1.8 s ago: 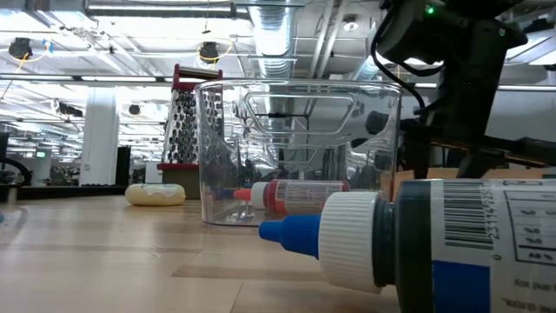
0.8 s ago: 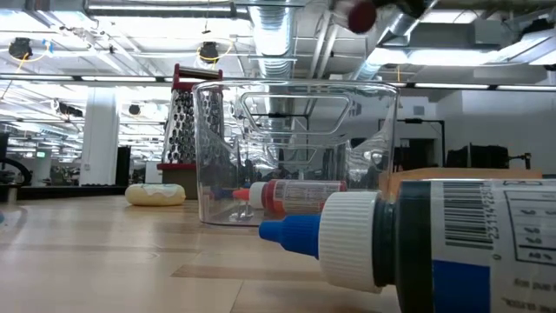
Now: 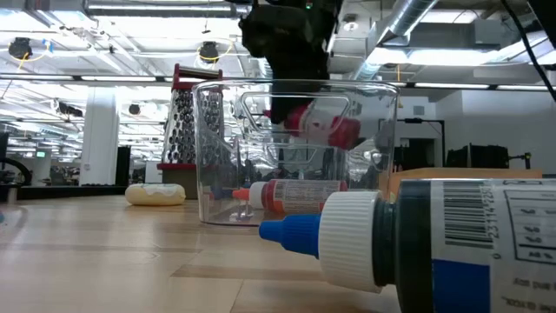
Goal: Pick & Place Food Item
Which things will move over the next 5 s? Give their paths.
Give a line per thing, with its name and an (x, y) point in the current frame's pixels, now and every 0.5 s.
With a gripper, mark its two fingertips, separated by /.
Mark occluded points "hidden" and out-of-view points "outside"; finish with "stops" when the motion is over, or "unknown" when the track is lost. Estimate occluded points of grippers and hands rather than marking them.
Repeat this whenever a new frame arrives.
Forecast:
red squeeze bottle: (316, 125) (278, 194) stops
blue squeeze bottle: (443, 243) (443, 243) (443, 243) (443, 243) (443, 243) (445, 244) (447, 245) (450, 93) (417, 28) (331, 94) (292, 140)
robot's right gripper: (277, 121)/(283, 126) (269, 135)/(277, 142) (315, 5)/(322, 31) outside outside outside outside/(541, 302) (539, 260)/(507, 257) outside (297, 109)/(300, 116) (307, 134)/(310, 142)

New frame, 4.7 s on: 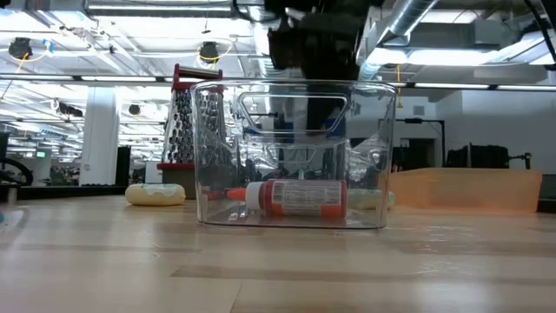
blue squeeze bottle: (297, 120) (288, 153) (280, 186) (278, 193) stops
white-frosted donut: (156, 195) (156, 195) (156, 195) (156, 195) (156, 195) (156, 195) (156, 195) (156, 195) (161, 190) (143, 141) (105, 79)
robot's left gripper: outside outside outside (125, 76)/(114, 64) (146, 110)/(134, 97) (131, 142)/(146, 135) (133, 168)/(151, 162) (136, 192)/(153, 189) (146, 194)/(157, 193) (155, 155)/(164, 146) (28, 71)/(27, 46)
robot's right gripper: (311, 131)/(313, 137) (307, 131)/(310, 142) (314, 100)/(314, 114) outside/(350, 5) outside outside outside outside outside outside outside

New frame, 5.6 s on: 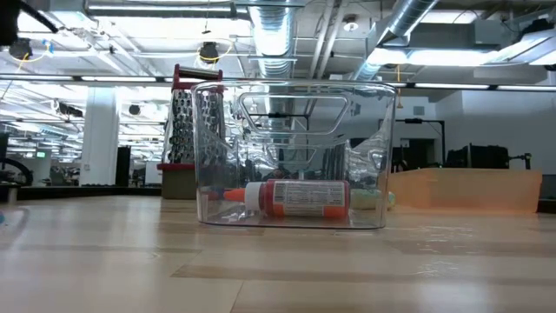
robot's left gripper: outside outside outside outside outside outside outside outside (59, 46)/outside (25, 143)/outside outside

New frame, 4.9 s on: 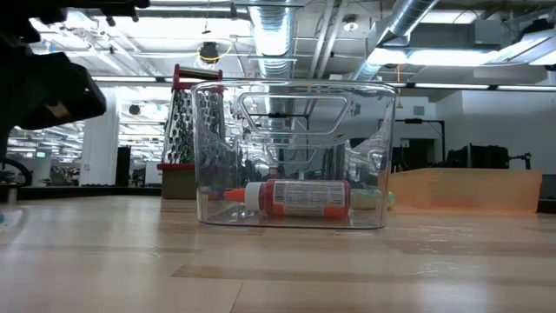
robot's left gripper: outside outside outside (2, 188)/outside (23, 103)/outside outside outside outside outside outside outside

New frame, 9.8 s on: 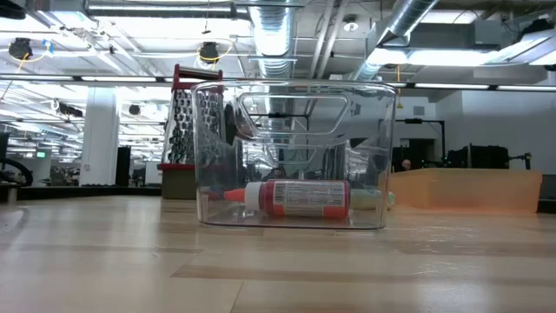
robot's left gripper: outside outside outside outside outside outside outside (207, 21)/outside outside outside outside
robot's right gripper: outside outside outside outside outside outside outside outside (411, 57)/(423, 72) (384, 166)/(393, 168) (372, 180)/(380, 181)

